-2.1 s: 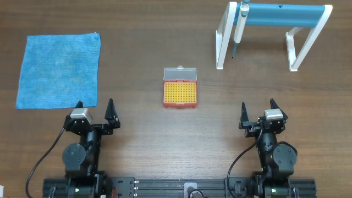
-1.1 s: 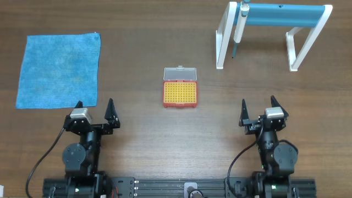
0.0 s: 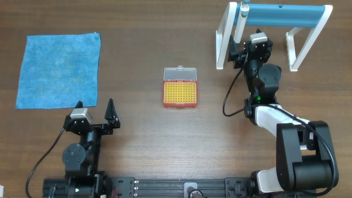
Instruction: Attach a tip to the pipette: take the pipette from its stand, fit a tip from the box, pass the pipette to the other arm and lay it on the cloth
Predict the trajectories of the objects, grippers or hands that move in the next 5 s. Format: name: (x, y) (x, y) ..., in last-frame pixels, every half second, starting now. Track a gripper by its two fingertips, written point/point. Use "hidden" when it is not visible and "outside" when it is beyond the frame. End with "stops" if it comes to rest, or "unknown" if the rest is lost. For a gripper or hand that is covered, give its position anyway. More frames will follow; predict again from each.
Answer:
white and blue pipette: (240, 28) (240, 28) (241, 28) (243, 27) (246, 26) (245, 25) (212, 46) (179, 75) (177, 72) (175, 66) (175, 66)
robot's right gripper: (232, 34)/(257, 30) (233, 33)/(257, 29) (238, 32)/(262, 30) (236, 27)/(260, 25) (244, 26)/(248, 26) (242, 22)/(245, 22) (197, 50)/(200, 48) (166, 78)/(169, 75) (170, 69)/(173, 67) (169, 65)/(171, 64) (170, 65)/(172, 63)

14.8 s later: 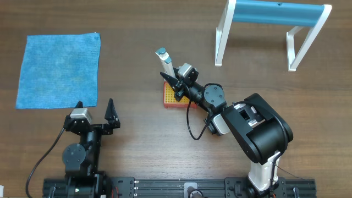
white and blue pipette: (170, 70) (169, 70) (166, 63) (169, 70) (174, 78) (175, 78) (174, 80) (172, 79) (170, 76) (167, 76) (160, 82)
yellow pipette tip: hidden hidden hidden (191, 111) (196, 121) (191, 127) (188, 131) (185, 130) (182, 127) (179, 128) (178, 134)
robot's left gripper: (81, 99)/(109, 97) (81, 99)/(109, 97) (81, 99)/(109, 97) (81, 99)/(109, 97) (81, 99)/(109, 97) (84, 98)/(111, 97) (123, 106)/(125, 103) (117, 91)/(112, 89) (140, 38)/(138, 44) (166, 53)/(162, 65) (163, 54)/(163, 56)
robot's right gripper: (163, 71)/(165, 68) (162, 70)/(165, 68) (157, 58)/(159, 55) (165, 78)/(167, 76) (169, 87)/(172, 85) (169, 87)/(171, 85) (168, 88)/(170, 87) (162, 86)/(164, 85) (161, 83)/(163, 82) (157, 85)/(159, 84) (154, 93)/(155, 92)

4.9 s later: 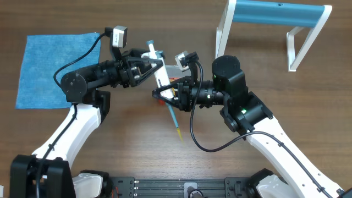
white and blue pipette: (163, 82) (148, 84) (132, 85) (88, 80) (41, 67) (50, 61) (55, 60) (61, 65) (67, 68) (72, 69) (72, 69)
yellow pipette tip: (180, 134) (171, 133) (162, 132) (120, 128) (65, 123) hidden hidden hidden hidden hidden (70, 106)
robot's left gripper: (165, 54)/(163, 59) (165, 54)/(165, 55) (150, 67)/(151, 64) (77, 67)/(81, 63) (27, 49)/(32, 48) (50, 49)/(55, 48) (58, 47)/(62, 47) (61, 48)/(65, 48) (54, 53)/(77, 53) (42, 28)/(71, 28) (43, 19)/(84, 21)
robot's right gripper: (154, 92)/(156, 91) (151, 96)/(159, 89) (166, 99)/(179, 99) (168, 97)/(181, 96) (169, 95)/(183, 95) (168, 95)/(182, 96) (167, 95)/(181, 96) (167, 95)/(181, 97) (166, 92)/(180, 93) (183, 75)/(198, 74) (227, 109)/(250, 105)

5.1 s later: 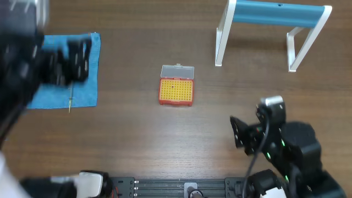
robot's left gripper: (42, 33)/(86, 37) (39, 169)/(73, 178) (54, 188)/(84, 197) (54, 188)/(84, 197) (50, 135)/(86, 134) (70, 87)/(104, 90) (82, 98)/(111, 98) stops
robot's right gripper: (232, 117)/(256, 113) (240, 136)/(270, 128) (237, 136)/(265, 130) (237, 136)/(265, 131) (236, 136)/(265, 131) (236, 136)/(265, 131) (236, 136)/(265, 131) (236, 136)/(265, 131) (236, 136)/(265, 131) (274, 91)/(306, 98) (257, 98)/(285, 103)

